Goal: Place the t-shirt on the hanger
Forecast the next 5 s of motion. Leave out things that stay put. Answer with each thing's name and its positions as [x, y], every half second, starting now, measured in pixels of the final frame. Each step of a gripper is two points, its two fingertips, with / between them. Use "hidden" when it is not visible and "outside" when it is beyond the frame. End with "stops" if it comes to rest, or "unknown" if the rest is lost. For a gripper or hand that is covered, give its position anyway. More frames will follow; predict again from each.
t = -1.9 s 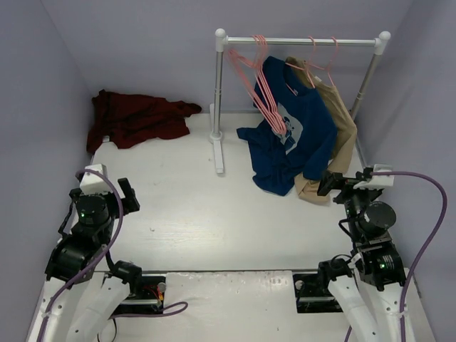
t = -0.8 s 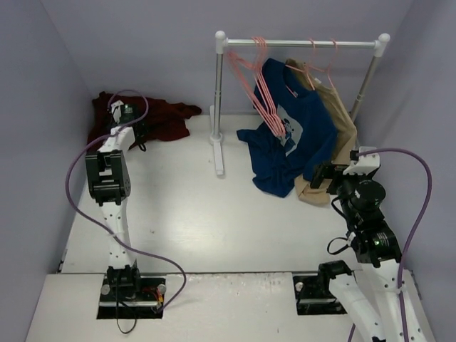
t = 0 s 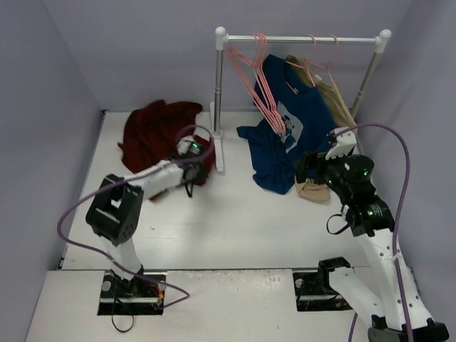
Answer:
dark red t-shirt: [163, 145] [191, 181] [191, 181] [190, 180] [187, 176] [201, 158] [215, 178] [211, 207] [210, 212] stops
robot's left gripper: [199, 179]/[199, 179] [195, 195]/[209, 192] [193, 224]/[208, 223] [195, 229]/[210, 229] [201, 224]/[201, 224] [175, 144]/[175, 144] [160, 157]/[160, 157] [159, 209]/[159, 209] [152, 185]/[169, 183] [169, 216]/[186, 219] [167, 216]/[181, 218]
robot's right gripper: [294, 164]/[321, 159] [257, 186]/[278, 175] [248, 206]/[265, 198] [242, 204]/[259, 197] [251, 201]/[251, 201] [262, 125]/[262, 125] [258, 126]/[258, 126] [233, 191]/[233, 191] [224, 174]/[230, 171] [234, 166]/[247, 160] [246, 179]/[261, 172]

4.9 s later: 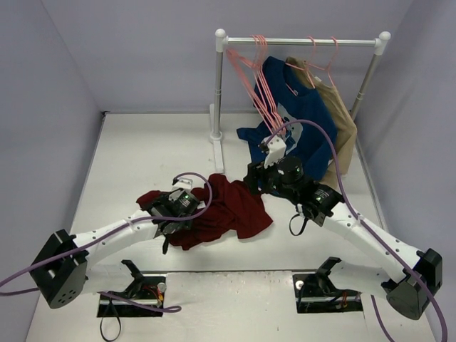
robot's left gripper: [167, 216]/[182, 218] [166, 207]/[178, 208] [162, 188]/[174, 188] [169, 201]/[185, 201] [167, 205]/[181, 204] [167, 207]/[175, 207] [172, 205]/[172, 205] [175, 178]/[175, 178] [177, 184]/[177, 184] stops
robot's right gripper: [246, 178]/[261, 171] [248, 179]/[262, 172] [248, 179]/[263, 173] [249, 182]/[264, 175] [250, 183]/[265, 176] [252, 182]/[268, 175] [254, 170]/[272, 162] [273, 102]/[289, 97] [254, 109]/[267, 103] [251, 111]/[265, 105] [253, 114]/[266, 108]

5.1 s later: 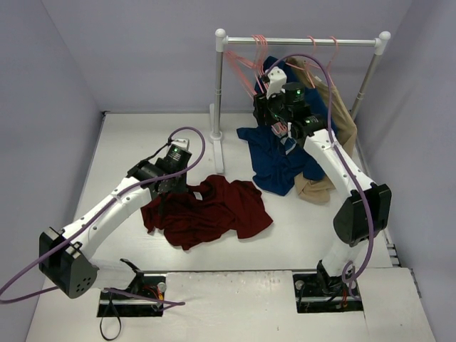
dark red t-shirt: [207, 209] [207, 209] [206, 208] [205, 207] [204, 206] [204, 204] [205, 202] [205, 200] [188, 151] [179, 160] [177, 169]
pink hanger: [252, 86] [250, 88] [252, 104] [257, 126] [255, 148] [246, 163] [237, 178] [230, 172] [223, 122] [221, 148] [218, 156]
robot's left gripper: [179, 186]/[179, 186] [179, 186]/[179, 186] [179, 186]/[179, 186] [176, 182]/[176, 182] [172, 159]/[172, 159] [178, 156]/[178, 156] [182, 153]/[182, 153] [188, 153]/[188, 153] [183, 96]/[183, 96] [186, 118]/[186, 118] [173, 131]/[173, 131]
robot's right gripper: [255, 113]/[266, 108] [261, 111]/[262, 110] [263, 103]/[263, 103] [275, 126]/[275, 126] [274, 178]/[274, 178] [265, 192]/[265, 192] [258, 199]/[258, 199] [254, 193]/[254, 193] [245, 150]/[245, 150] [244, 171]/[244, 171] [242, 180]/[242, 180]

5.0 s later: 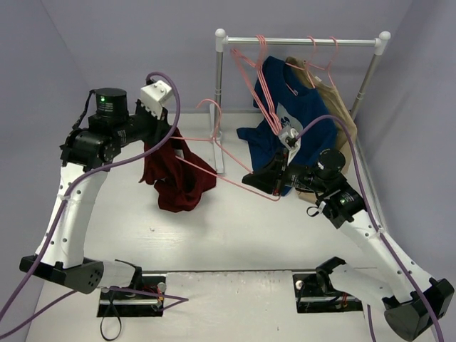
dark red t-shirt: [177, 169] [181, 168] [189, 168] [196, 166] [197, 167] [197, 168] [194, 170] [192, 173] [189, 177] [180, 180] [175, 184]
pink hanger: [219, 156] [217, 149] [219, 141] [222, 133] [226, 135] [227, 139] [222, 144] [218, 150] [214, 155] [204, 156] [183, 149]
robot's left gripper: [174, 130]/[174, 130] [189, 122]/[189, 122] [203, 100]/[203, 100] [217, 123]/[217, 123] [226, 119]/[226, 119] [222, 114]/[224, 115] [201, 108]/[210, 121] [197, 115]/[205, 130] [203, 133]/[206, 143] [195, 144]/[195, 144] [176, 145]/[176, 145]
robot's right gripper: [242, 179]/[242, 179] [231, 165]/[231, 165] [240, 137]/[240, 137] [244, 157]/[244, 157] [245, 157]/[245, 157] [246, 162]/[246, 162] [245, 166]/[245, 166] [243, 170]/[243, 170] [242, 173]/[242, 173] [240, 170]/[247, 154] [236, 165]/[252, 157]

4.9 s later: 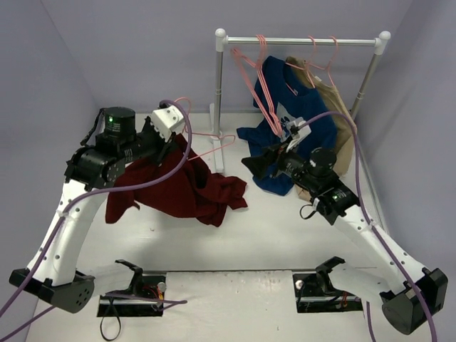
dark red t-shirt: [175, 184] [175, 187] [177, 192] [177, 195] [181, 191] [192, 180] [198, 181] [202, 186] [206, 188] [207, 190] [209, 192]
pink hanger: [183, 149] [183, 150] [180, 161] [177, 172] [178, 171] [188, 156] [198, 160] [200, 168] [202, 173] [206, 174] [212, 175]
robot's left gripper: [176, 144]/[176, 144] [174, 147]/[174, 147] [171, 151]/[171, 151] [165, 172]/[165, 172] [168, 168]/[168, 168] [188, 148]/[188, 148] [192, 153]/[192, 153] [198, 164]/[198, 164] [199, 169]/[199, 169] [203, 174]/[203, 174] [209, 175]/[209, 175]
robot's right gripper: [243, 160]/[259, 151] [208, 176]/[227, 170] [211, 173]/[216, 171] [238, 158]/[238, 158] [239, 152]/[239, 152] [229, 135]/[229, 135] [220, 141]/[220, 141] [217, 155]/[221, 151] [236, 151]/[244, 141] [242, 158]/[251, 141] [242, 163]/[249, 144]

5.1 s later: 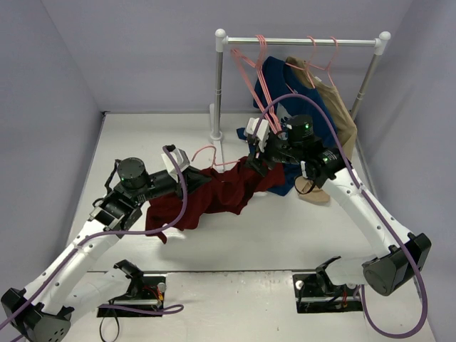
dark red t-shirt: [210, 192] [207, 190] [213, 187] [215, 159] [214, 121] [233, 130] [253, 139] [268, 149] [263, 158] [253, 140] [250, 141]
pink hanger: [213, 175] [208, 169] [207, 162] [209, 117] [215, 63] [232, 72] [249, 82] [262, 92] [262, 107] [254, 75] [248, 79]
robot's left gripper: [209, 175]/[209, 175] [204, 166]/[204, 166] [190, 155]/[192, 160] [161, 136]/[170, 147] [80, 102]/[107, 105] [72, 106]/[100, 106] [98, 107]/[122, 107] [110, 124]/[132, 124] [114, 137]/[136, 137] [114, 142]/[135, 141] [117, 148]/[137, 148]
robot's right gripper: [242, 162]/[248, 146] [242, 166]/[242, 166] [246, 167]/[246, 167] [249, 158]/[249, 158] [256, 83]/[256, 83] [288, 83]/[288, 83] [315, 93]/[316, 93] [284, 130]/[284, 130] [277, 131]/[278, 131] [264, 91]/[264, 91] [255, 96]/[255, 96]

